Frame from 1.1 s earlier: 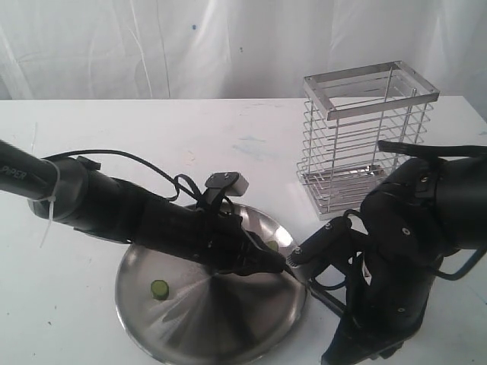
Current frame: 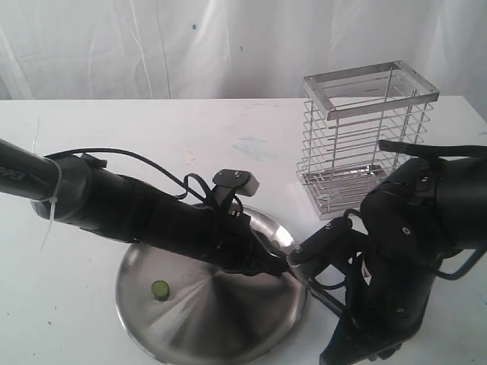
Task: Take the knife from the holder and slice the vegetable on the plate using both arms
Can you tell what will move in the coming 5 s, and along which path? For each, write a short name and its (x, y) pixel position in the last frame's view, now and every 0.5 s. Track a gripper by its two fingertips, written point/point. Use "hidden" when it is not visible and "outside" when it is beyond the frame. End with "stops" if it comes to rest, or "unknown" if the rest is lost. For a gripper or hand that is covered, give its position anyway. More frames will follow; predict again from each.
black knife: (312, 287) (310, 287) (313, 293) (332, 307) (309, 296) (275, 278) (234, 287) (202, 294) (198, 295) stops
round steel plate: (212, 284) (212, 284) (212, 284) (219, 291) stops
round cucumber piece: (160, 290) (161, 291) (161, 291) (166, 305) stops
left gripper: (281, 275)/(288, 264) (279, 267)/(290, 255) (281, 270)/(291, 258) (288, 277)/(296, 264) (244, 225)/(248, 209) (186, 158)/(186, 138) (110, 138)/(100, 118) outside outside outside outside
right gripper: (347, 322)/(355, 314) (345, 322)/(353, 314) (349, 328)/(357, 320) (377, 348)/(385, 339) (345, 350)/(358, 340) (298, 348)/(318, 337) (240, 327)/(258, 320) (236, 287)/(263, 268) outside outside outside

